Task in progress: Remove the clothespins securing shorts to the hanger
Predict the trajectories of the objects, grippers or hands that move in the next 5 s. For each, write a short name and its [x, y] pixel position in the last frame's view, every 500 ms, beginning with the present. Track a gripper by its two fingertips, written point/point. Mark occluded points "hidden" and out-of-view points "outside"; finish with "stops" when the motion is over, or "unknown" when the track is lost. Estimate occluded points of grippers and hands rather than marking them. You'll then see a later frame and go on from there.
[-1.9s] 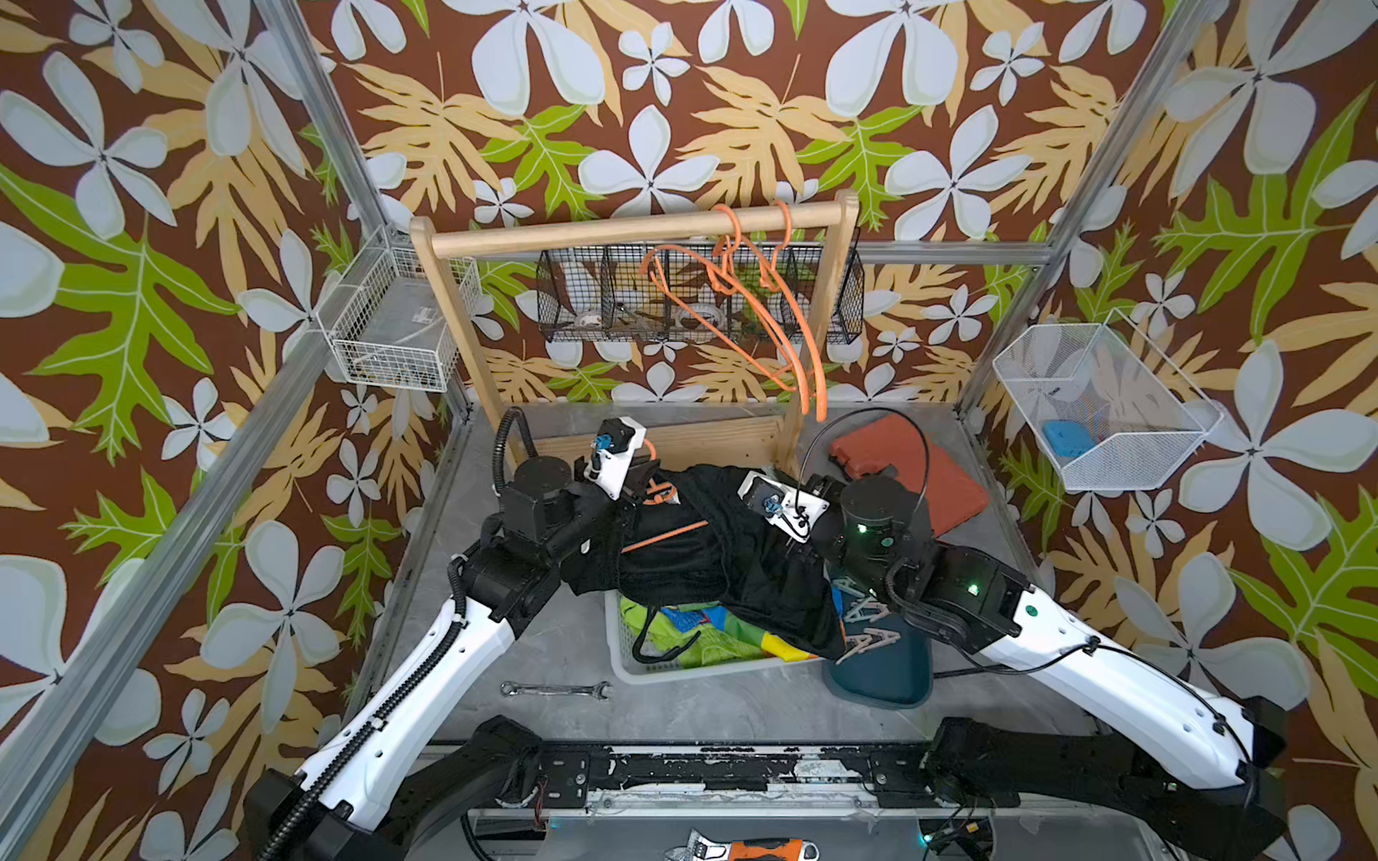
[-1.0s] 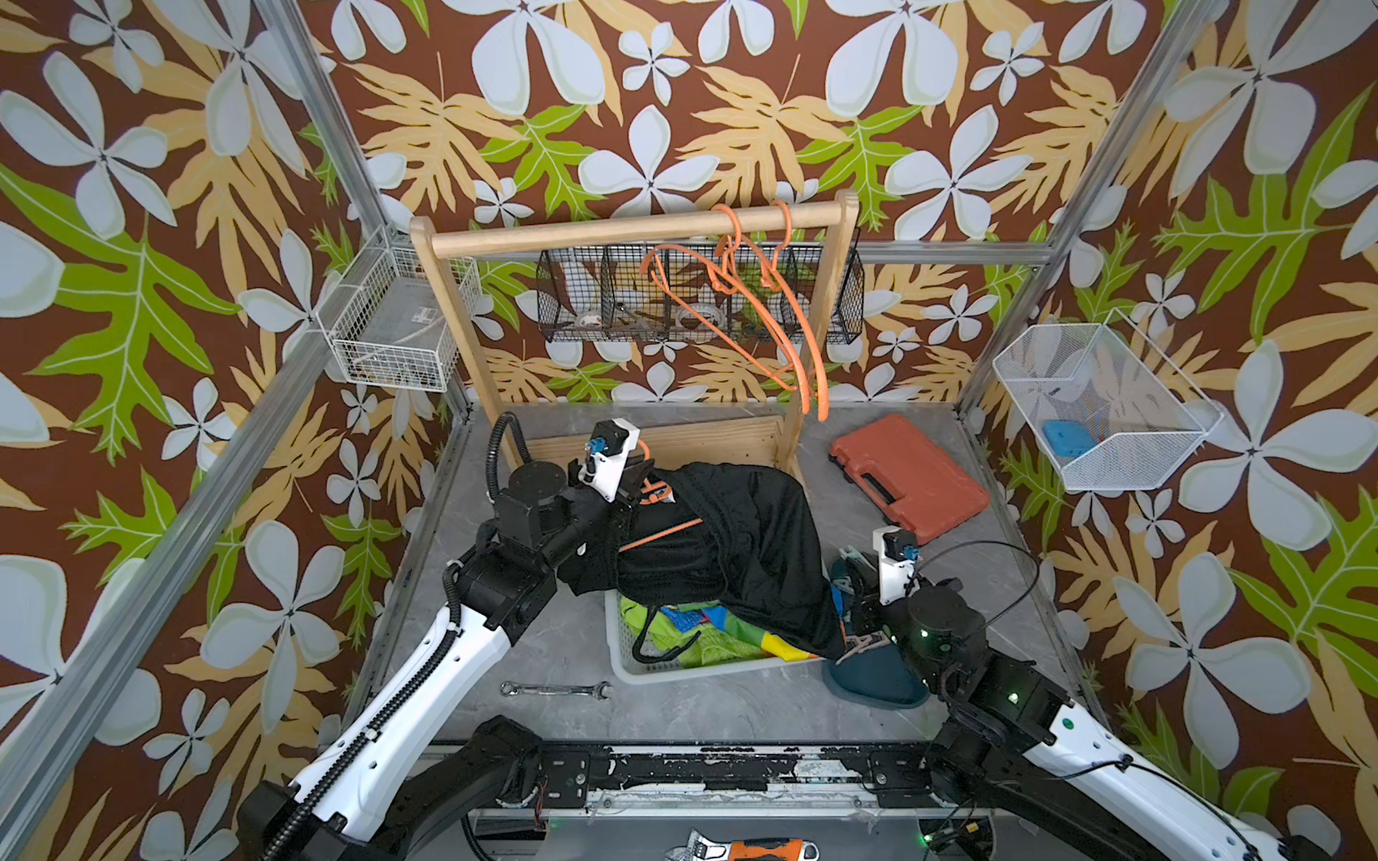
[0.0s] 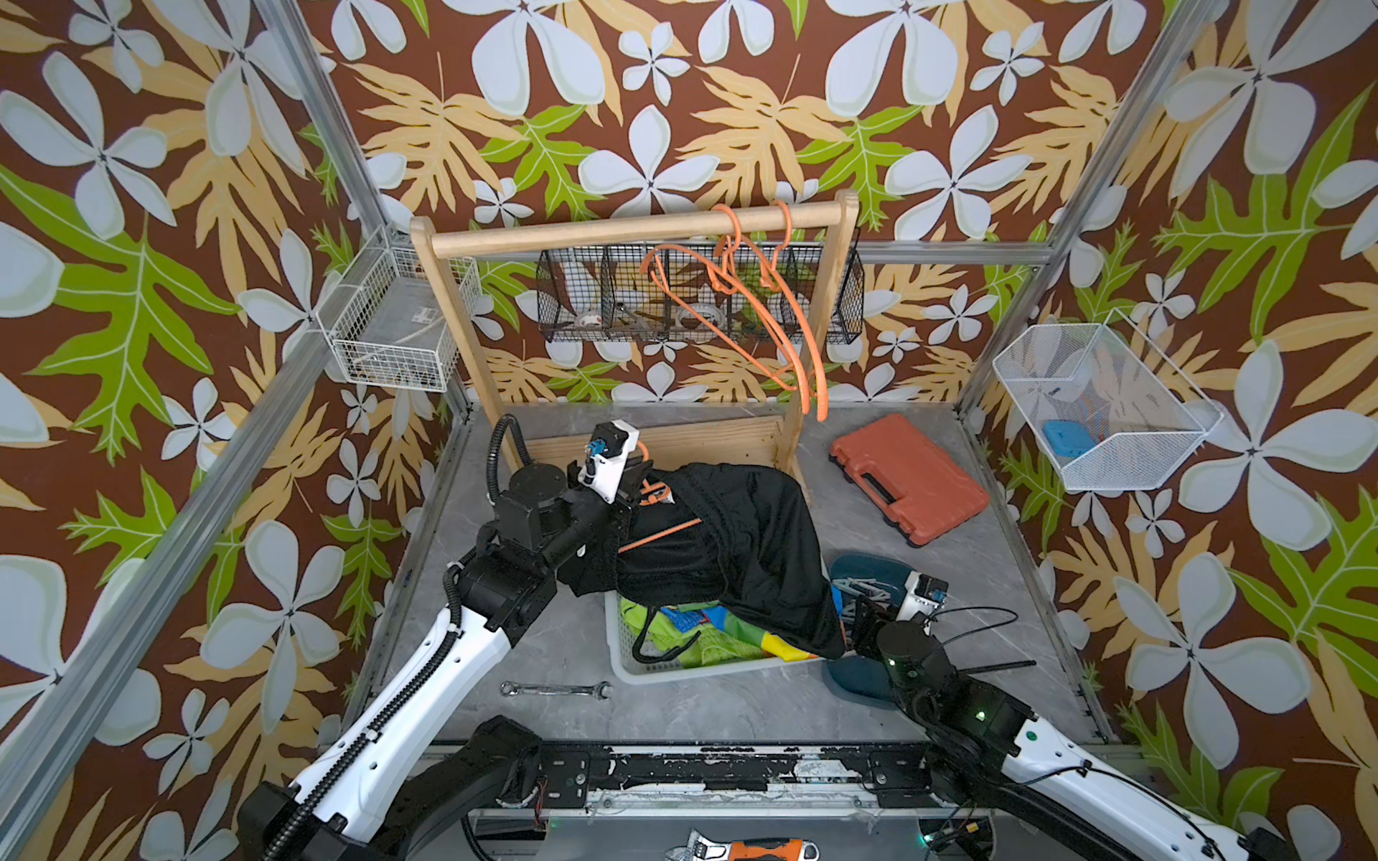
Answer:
orange plastic hanger: [657, 504] [659, 506] [666, 513] [671, 516] [667, 525] [681, 515] [701, 498] [717, 483] [727, 476] [734, 478] [741, 480]
white clothespin: hidden hidden hidden hidden hidden hidden hidden [639, 439] [650, 428] [663, 437] [675, 445]
robot's left gripper: [645, 459]/[650, 463] [648, 461]/[653, 464] [660, 466]/[665, 469] [670, 469]/[674, 473] [669, 474]/[673, 477] [644, 450]/[681, 480] [543, 418]/[601, 434] [582, 423]/[623, 445] [601, 432]/[629, 450] [621, 439]/[630, 446] [632, 448]/[636, 452]
robot's right gripper: [860, 599]/[887, 608] [840, 540]/[872, 537] [745, 515]/[771, 484] [702, 506]/[719, 469] [702, 510]/[703, 507] [723, 507]/[724, 505] [747, 493]/[748, 492] [758, 490]/[759, 489] [770, 477]/[771, 475] stops

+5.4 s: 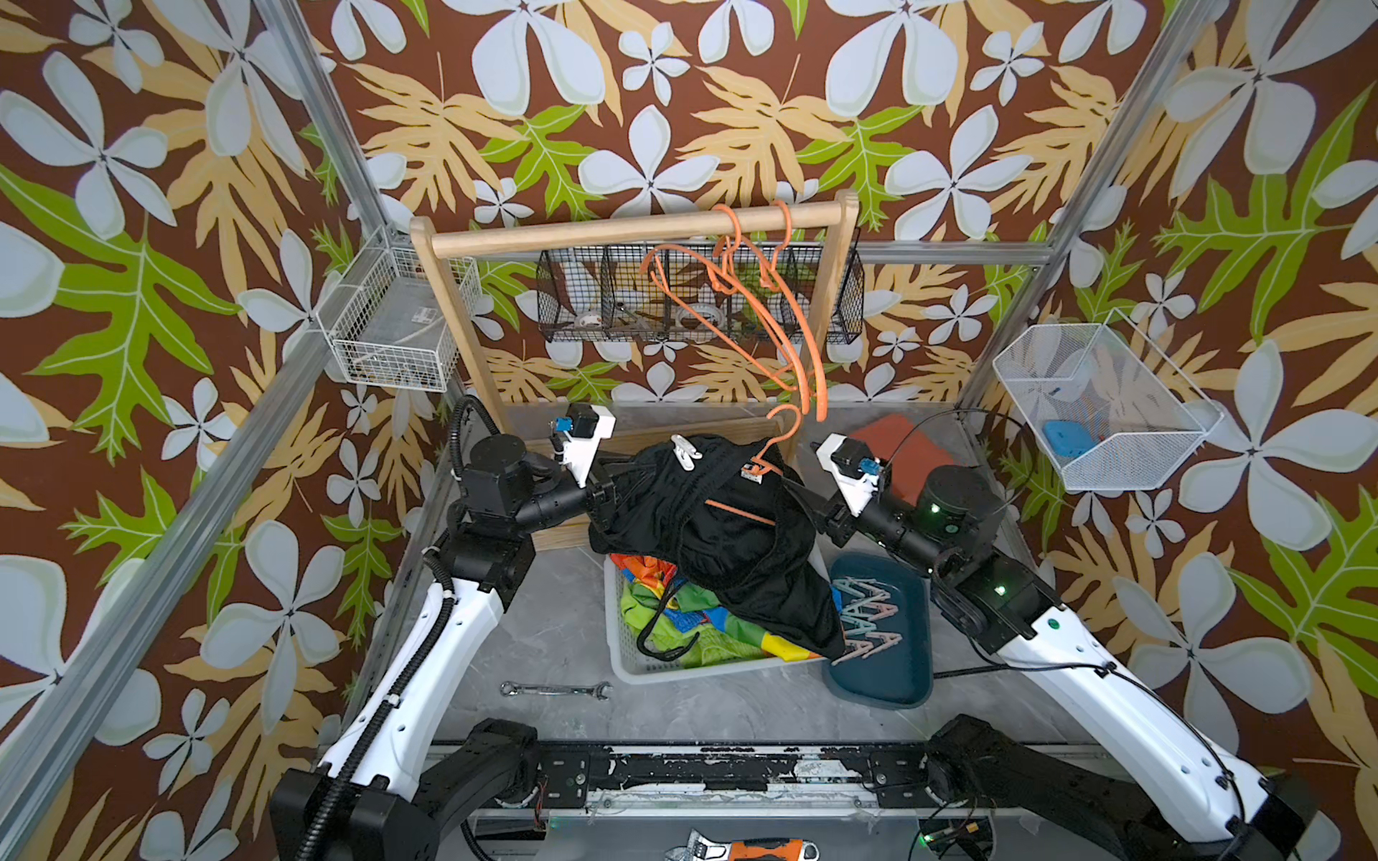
white clothespin: [685, 452] [691, 455] [693, 456] [693, 456] [692, 455] [691, 454] [700, 454] [728, 449] [777, 475] [833, 516] [880, 561]
robot's right gripper: [784, 480]/[809, 450] [739, 501]/[762, 461] [706, 483]/[724, 443] [693, 489]/[706, 452] [693, 473]/[704, 446] [697, 463]/[699, 458] [706, 462]/[707, 458] [732, 458]/[734, 455] [782, 485]/[784, 482] [840, 525]/[843, 523] [885, 563]/[888, 563]

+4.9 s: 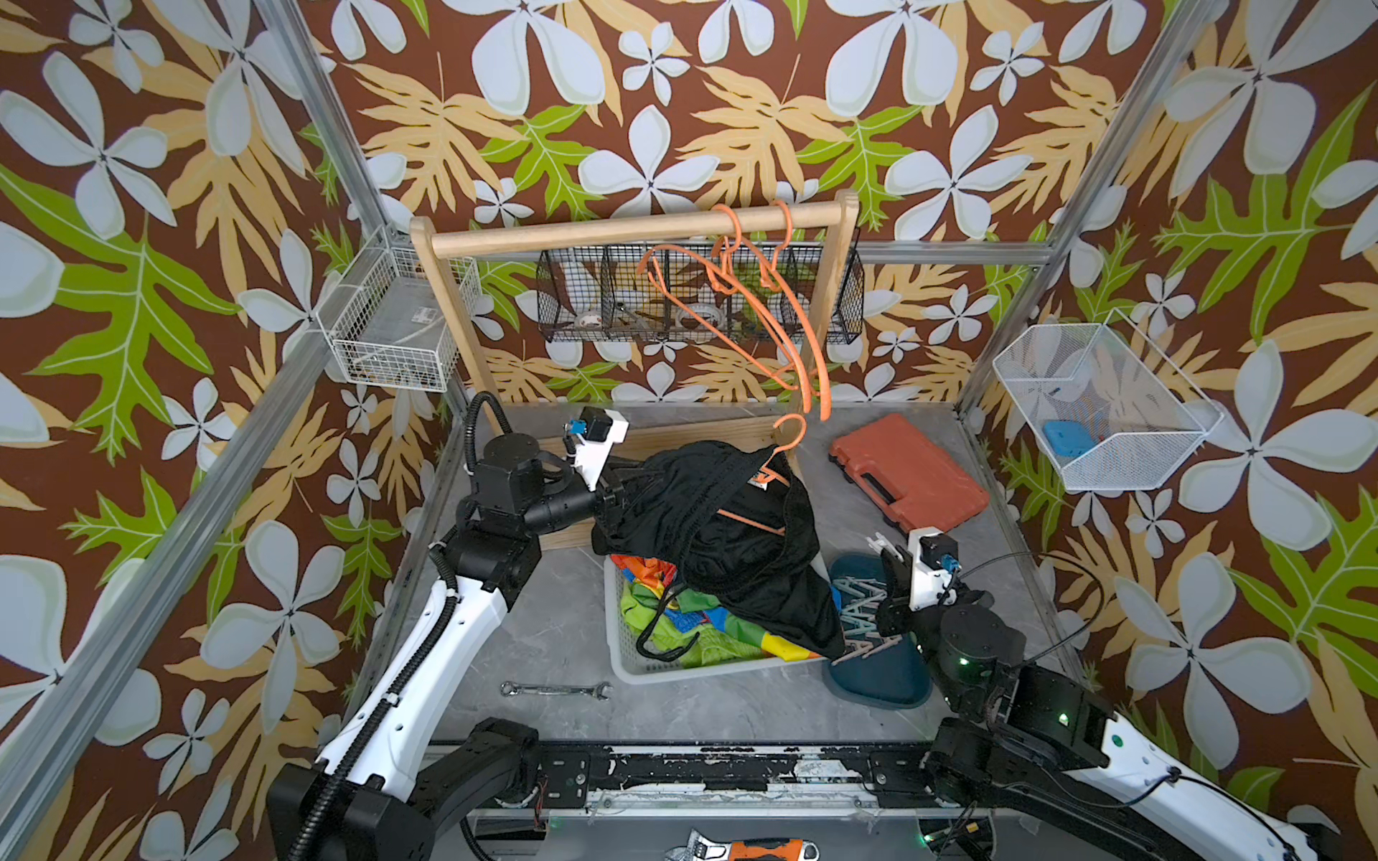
white clothespin: [883, 547] [872, 607] stops
robot's left gripper: [659, 468]/[663, 473] [658, 469]/[662, 474] [658, 469]/[662, 474] [658, 469]/[662, 474] [657, 470]/[661, 475] [659, 472]/[663, 477] [660, 474]/[664, 479] [661, 475]/[665, 481] [653, 464]/[663, 476] [559, 426]/[624, 452] [631, 441]/[697, 474]
robot's right gripper: [883, 552]/[886, 551] [882, 599]/[887, 600] [878, 611]/[896, 618] [866, 577]/[896, 583] [831, 485]/[869, 480] [823, 454]/[849, 447] [802, 455]/[826, 447] [800, 439]/[808, 436] [804, 438]/[805, 437] [792, 433]/[793, 433] [754, 425]/[755, 424]

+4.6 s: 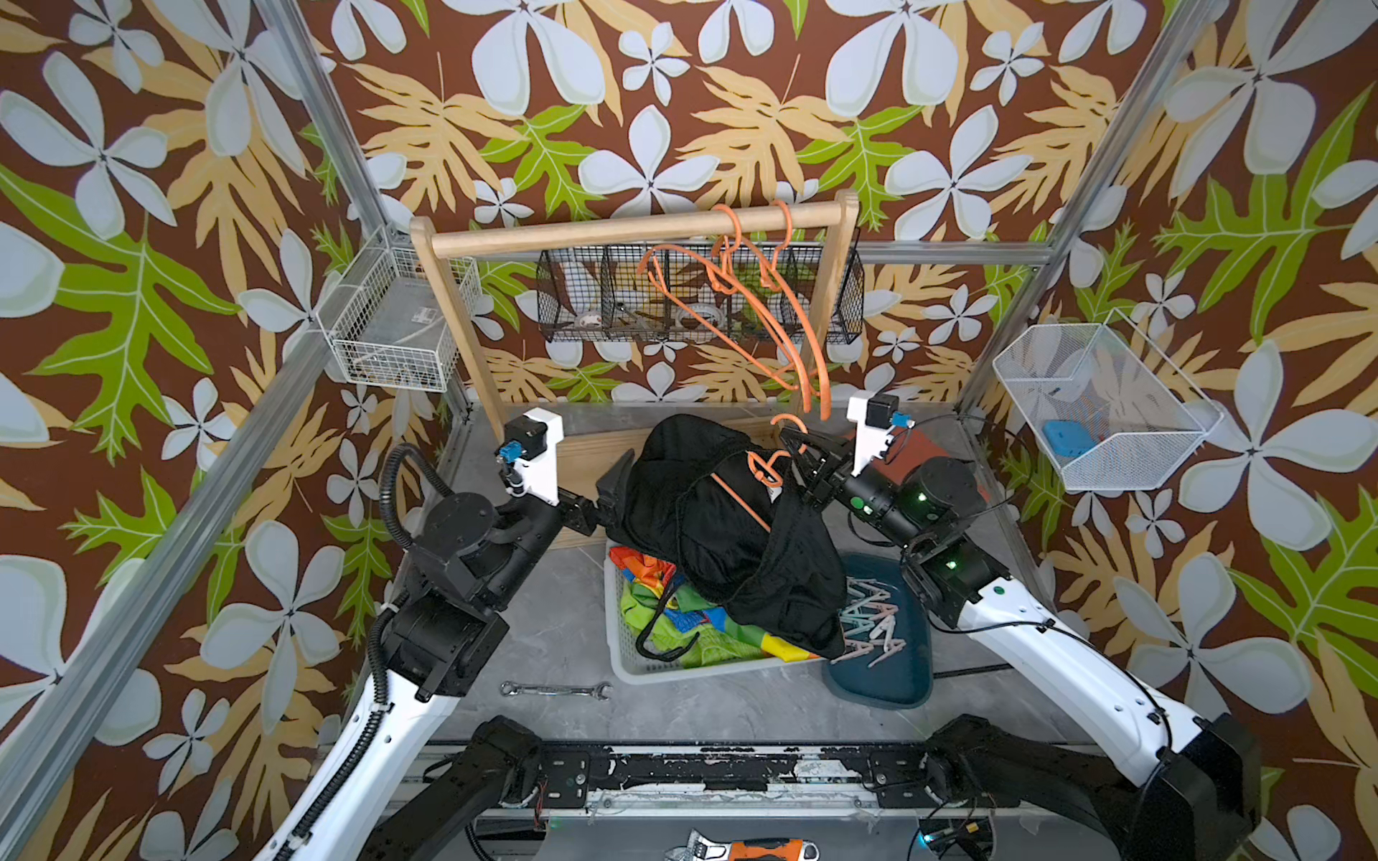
black shorts: [728, 525] [726, 530] [730, 530] [725, 534] [720, 539] [719, 542] [727, 539] [728, 538] [716, 532] [711, 560] [696, 549]
orange plastic hanger: [751, 478] [730, 480] [732, 483] [730, 493] [729, 503] [729, 504] [736, 483] [674, 448] [621, 396] [638, 339] [727, 402]
robot's left gripper: [568, 427]/[635, 453] [630, 443]/[696, 475] [667, 463]/[687, 473] [670, 444]/[674, 446] [643, 424]/[647, 425] [610, 410]/[614, 412] [606, 449]/[610, 450] [625, 449]/[630, 450] [631, 454]/[636, 456] [635, 454]/[639, 456] [630, 402]/[635, 404]
robot's right gripper: [783, 432]/[784, 431] [749, 424]/[750, 424] [750, 430]/[750, 429] [760, 458]/[760, 457] [776, 486]/[777, 486] [794, 501]/[795, 500] [804, 457]/[805, 456] [718, 396]/[719, 396] [639, 329]/[639, 329] [659, 262]/[659, 261] [748, 336]/[748, 336]

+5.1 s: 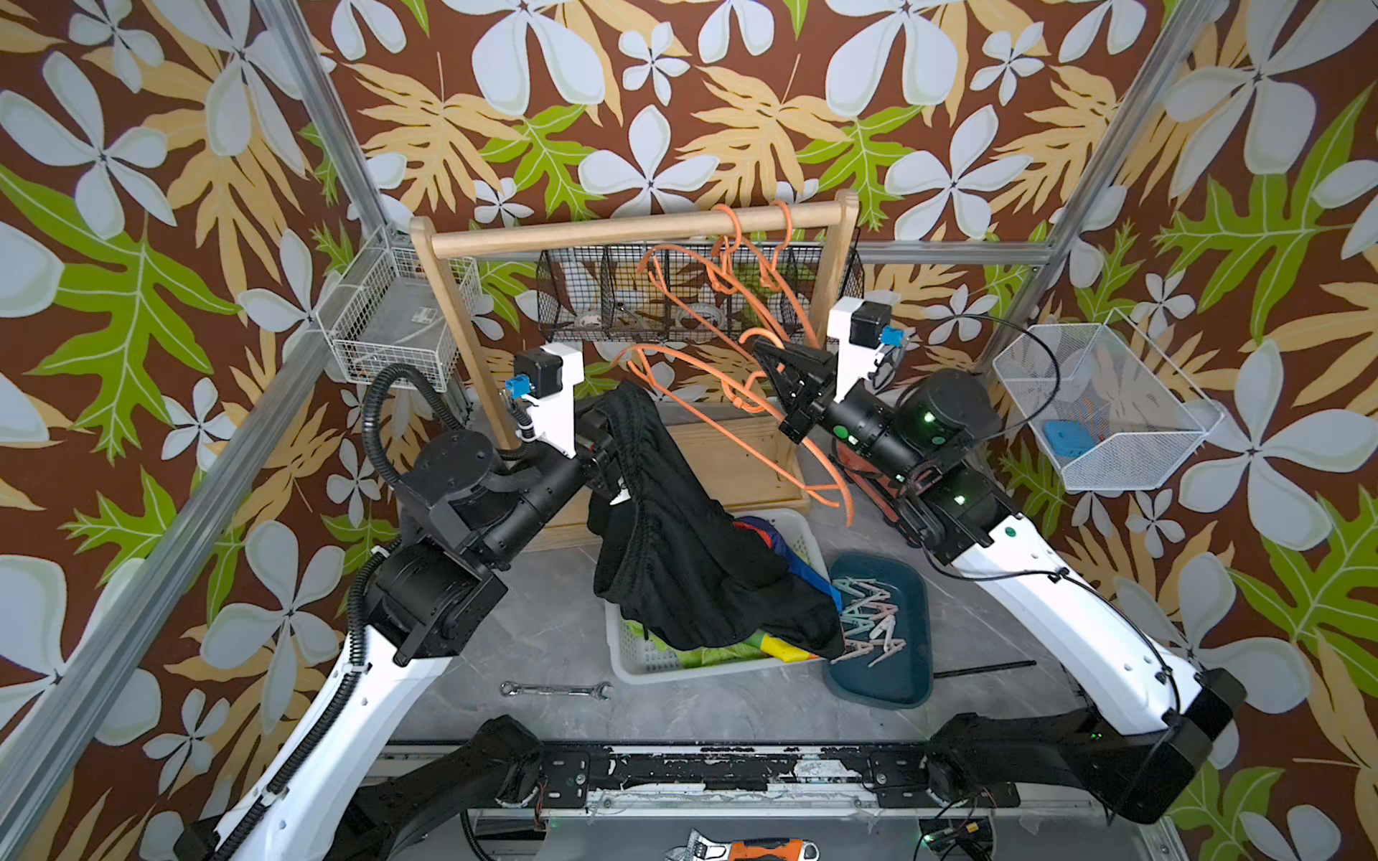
black shorts: [693, 547] [710, 547] [714, 574] [706, 575] [701, 571] [710, 589] [719, 608] stops
orange plastic hanger: [741, 413] [799, 424] [802, 432] [803, 435] [807, 437] [818, 442] [829, 447] [817, 455] [808, 458] [796, 458] [778, 456]
robot's left gripper: [633, 393]/[637, 395] [717, 379]/[722, 382] [722, 431]/[727, 434] [650, 410]/[654, 412] [675, 406]/[679, 407] [772, 495]/[775, 497] [752, 549]/[755, 550] [711, 552]/[715, 553] [708, 567]/[712, 568] [696, 530]/[733, 542] [651, 507]/[693, 517]
robot's right gripper: [757, 345]/[757, 345] [821, 356]/[822, 355] [827, 367]/[828, 367] [824, 368]/[825, 368] [826, 373]/[827, 373] [849, 378]/[849, 377] [850, 380]/[850, 379] [833, 387]/[833, 387] [824, 392]/[825, 392] [819, 395]/[820, 394] [809, 397]/[809, 396]

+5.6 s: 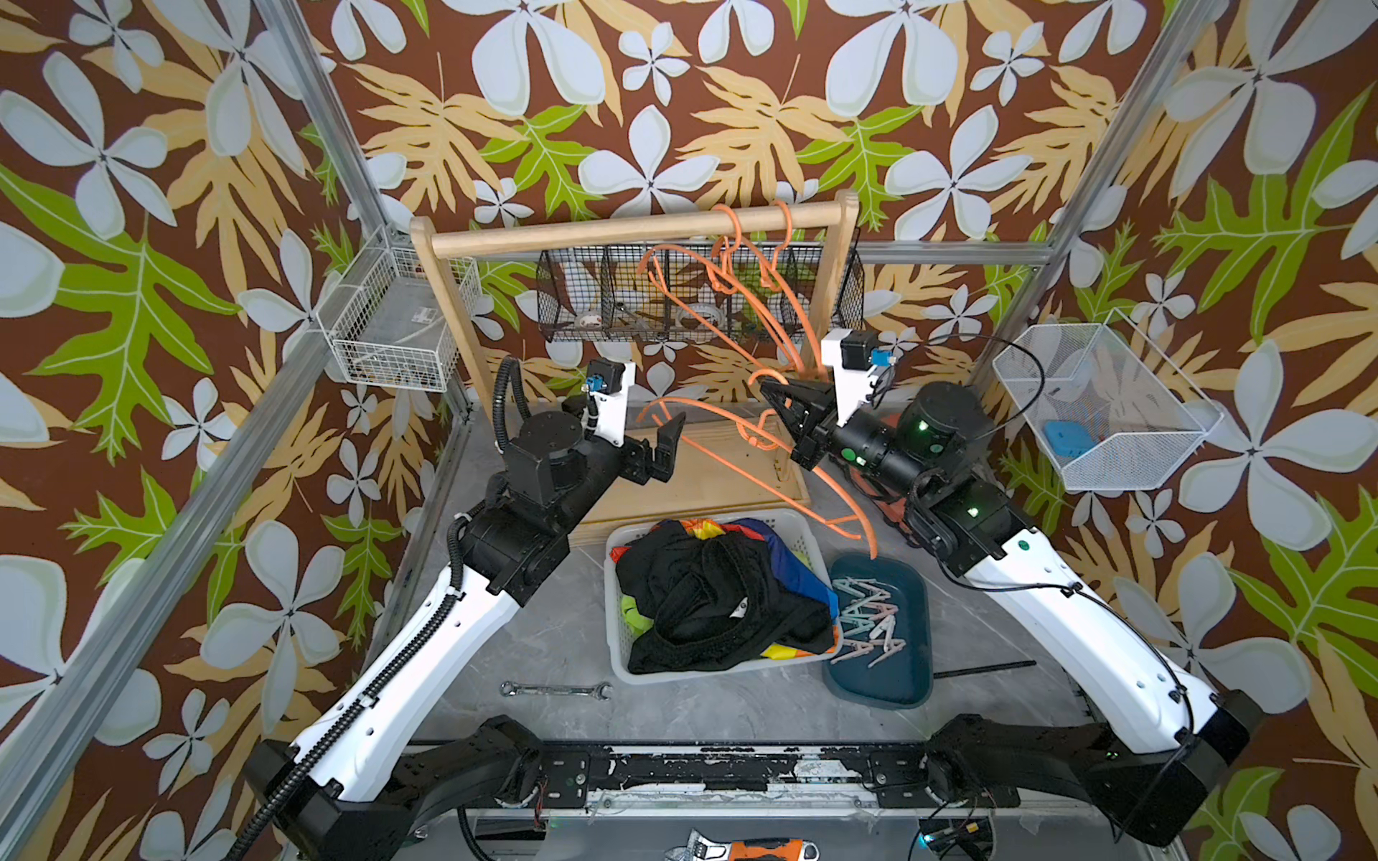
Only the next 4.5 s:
orange plastic hanger: [756, 454] [751, 452] [741, 463] [738, 468] [744, 464] [740, 462] [734, 460] [728, 458] [743, 456] [743, 437]
robot's left gripper: [618, 394]/[683, 417] [614, 411]/[675, 443] [611, 410]/[673, 444] [620, 410]/[676, 444] [640, 422]/[666, 439] [658, 438]/[663, 441] [652, 434]/[657, 438] [653, 435]/[657, 438] [633, 424]/[661, 442] [562, 409]/[625, 424]
robot's right gripper: [765, 385]/[766, 384] [749, 376]/[750, 376] [725, 388]/[726, 387] [720, 402]/[720, 402] [718, 399]/[719, 398] [715, 395]/[716, 394] [743, 417]/[776, 382] [778, 455]/[801, 429] [780, 466]/[805, 439] [772, 445]/[799, 420]

